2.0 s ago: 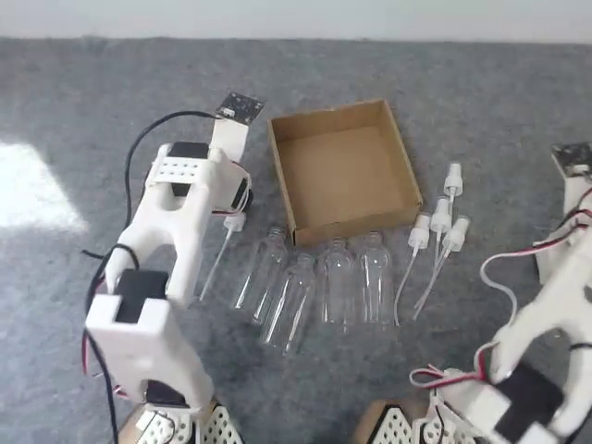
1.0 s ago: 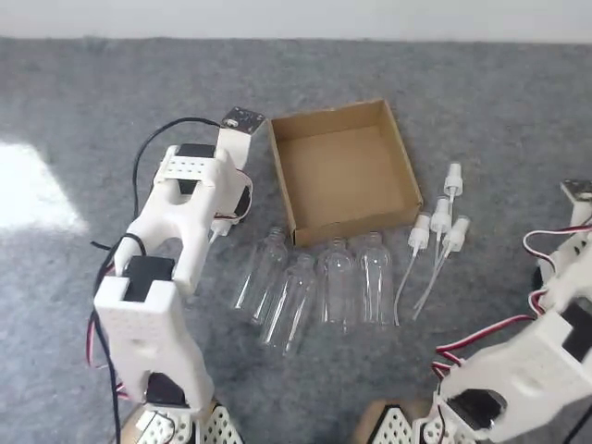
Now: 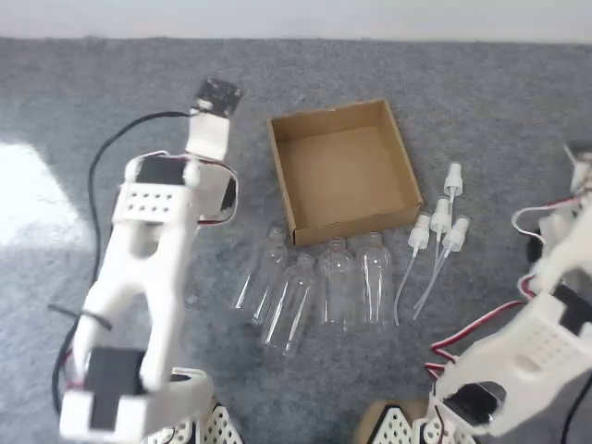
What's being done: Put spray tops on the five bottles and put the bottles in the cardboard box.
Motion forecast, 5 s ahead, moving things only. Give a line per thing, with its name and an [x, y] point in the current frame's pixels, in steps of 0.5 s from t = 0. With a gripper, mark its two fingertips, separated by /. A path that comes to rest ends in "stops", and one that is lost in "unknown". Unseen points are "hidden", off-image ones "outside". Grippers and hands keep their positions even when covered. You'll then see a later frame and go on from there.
white spray top: hidden [174, 196] [154, 140] [169, 145] [188, 144] [203, 151] [228, 182] [250, 196] [266, 196] [279, 192] [291, 188]
clear plastic bottle: [553, 239] hidden hidden [259, 264] [259, 260] [259, 259] [263, 255] [274, 242] [285, 231] [295, 222] [305, 213]
left gripper: [192, 192]/[215, 197] [169, 138]/[195, 137] [125, 98]/[157, 88] [136, 98]/[166, 86] [157, 95]/[185, 84] [177, 105]/[203, 94] [204, 142]/[231, 135] [225, 159]/[252, 156] [222, 163]/[253, 163] [204, 163]/[242, 165] [187, 164]/[231, 167]
right gripper: [531, 250]/[566, 235] [391, 183]/[428, 171] [254, 250]/[291, 226] [232, 259]/[270, 234] [228, 258]/[268, 234] [228, 257]/[268, 233] [230, 256]/[269, 226] [238, 252]/[272, 211] [248, 239]/[283, 200] [257, 221]/[300, 192] [265, 203]/[316, 185]

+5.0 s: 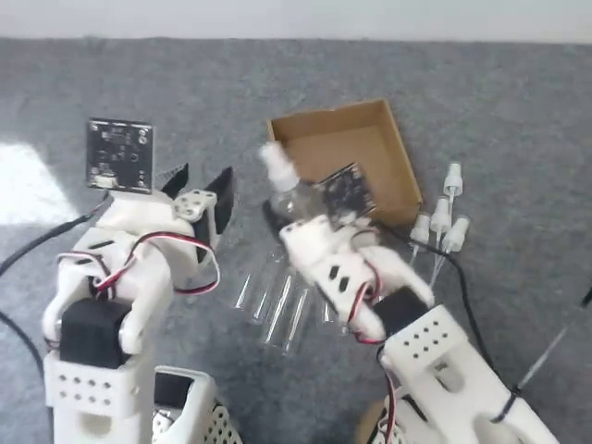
white spray top: [291, 188] [281, 122] [282, 160] [338, 141] [368, 137] [371, 138] [372, 139] [365, 135] [352, 128] [329, 109] hidden
clear plastic bottle: [305, 213] [291, 154] [286, 182] [336, 160] [364, 155] [367, 157] [368, 157] hidden hidden [325, 139] hidden
cardboard box: [344, 172] [344, 172] [344, 172] [344, 172] [344, 172] [341, 174] [337, 180] stops
clear plastic bottle: hidden [376, 282] hidden [376, 282] [376, 282] [376, 282] [373, 290] [371, 295] stops
left gripper: [187, 164]/[231, 167] [227, 205]/[281, 225] [230, 201]/[280, 222] [224, 190]/[275, 202] [255, 177]/[299, 183] [258, 191]/[293, 198] [255, 194]/[286, 203] [214, 191]/[247, 198] [153, 190]/[187, 188] [146, 245]/[180, 239] [146, 245]/[180, 239]
right gripper: [265, 203]/[316, 185] [258, 145]/[306, 125] [244, 168]/[301, 153] [300, 140]/[354, 135] [334, 142]/[382, 134] [336, 144]/[384, 135] [338, 145]/[385, 136] [333, 140]/[379, 131] [325, 132]/[369, 124] [302, 111]/[345, 106] [285, 130]/[324, 118]

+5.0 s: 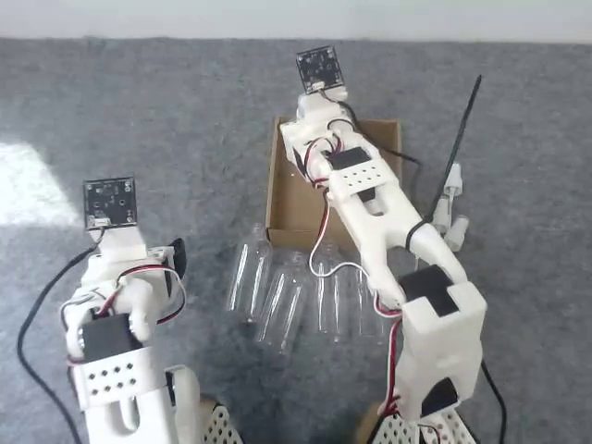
right gripper: [285, 130]/[324, 118] [280, 123]/[323, 116] [280, 122]/[332, 110] [280, 121]/[341, 105] [281, 111]/[346, 91] [282, 93]/[349, 71] [313, 145]/[373, 124] [344, 197]/[397, 178] [376, 210]/[423, 196] [408, 197]/[450, 190] [440, 185]/[476, 185]

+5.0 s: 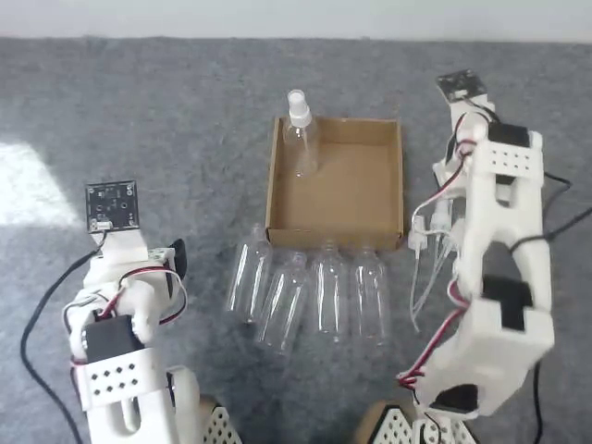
white spray top: [450, 215] [450, 215] [456, 215] [456, 213] [456, 212] [461, 204] [429, 181] [348, 209] [267, 236] [218, 253] [218, 253]
left gripper: [146, 246]/[180, 240] [146, 246]/[180, 240] [146, 246]/[180, 240] [148, 248]/[182, 242] [149, 248]/[183, 242] [136, 245]/[170, 239] [85, 236]/[117, 225] outside outside [20, 227]/[52, 215] [76, 227]/[108, 218]
right gripper: [440, 185]/[476, 185] [435, 188]/[467, 190] [459, 171]/[487, 176] [454, 153]/[483, 157] [451, 172]/[474, 175] [457, 162]/[479, 165] [417, 134]/[441, 133] [335, 165]/[361, 158] [254, 196]/[281, 184] [231, 202]/[260, 186] [329, 217]/[360, 205]

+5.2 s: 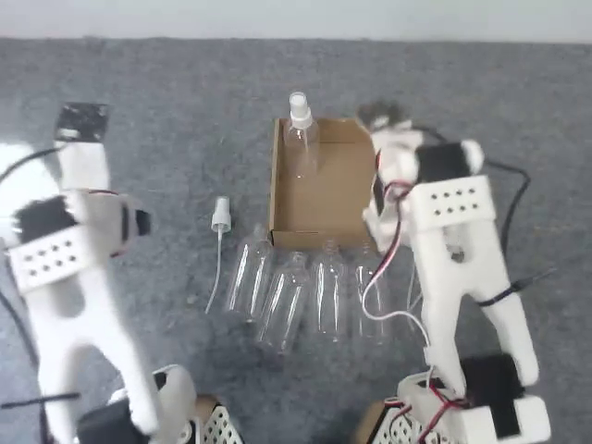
white spray top: hidden [447, 269] [447, 269] [452, 267] hidden hidden hidden hidden [234, 215] stops
left gripper: [113, 227]/[146, 220] [139, 244]/[174, 240] [142, 246]/[177, 241] [144, 249]/[179, 246] [126, 246]/[161, 240] [104, 241]/[137, 232] [2, 236]/[29, 220] [0, 237]/[25, 222] [1, 237]/[28, 222] [41, 228]/[70, 216] [82, 219]/[113, 210]
right gripper: [377, 236]/[409, 227] [373, 261]/[404, 252] [457, 231]/[487, 233] [448, 233]/[473, 236] [429, 216]/[453, 217] [407, 194]/[431, 191] [215, 219]/[236, 206] [209, 205]/[231, 192] [222, 215]/[250, 196] [284, 247]/[318, 231] [346, 280]/[386, 267]

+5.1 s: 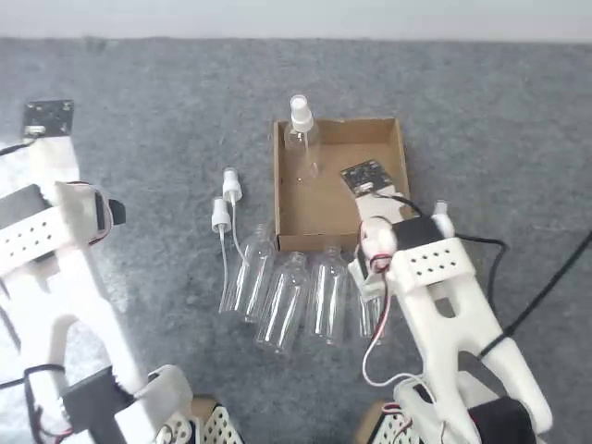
clear plastic bottle: [371, 295] [374, 293] [417, 274] [478, 267] [526, 274] [529, 276] [529, 276] [526, 269] [518, 252] hidden hidden
white spray top: [222, 253] [222, 253] [222, 253] [222, 253] [222, 253] [222, 253] hidden [208, 253] stops
white spray top: [234, 215] [234, 215] [234, 215] [234, 215] [234, 216] [233, 208] [215, 201] [190, 239] [183, 303] [182, 292] [182, 280]
left gripper: [90, 217]/[121, 209] [90, 217]/[121, 209] [106, 211]/[138, 205] [155, 191]/[188, 187] [209, 171]/[241, 171] [221, 169]/[247, 170] [212, 158]/[235, 159] [190, 190]/[214, 192] [183, 250]/[207, 252] [182, 237]/[206, 239] [180, 225]/[204, 227]
right gripper: [359, 287]/[400, 274] [357, 298]/[395, 286] [403, 286]/[439, 278] [463, 277]/[499, 269] [505, 280]/[542, 269] [509, 280]/[546, 270] [509, 280]/[546, 270] [507, 272]/[544, 263] [501, 255]/[538, 248] [492, 237]/[529, 230] [483, 218]/[520, 212]

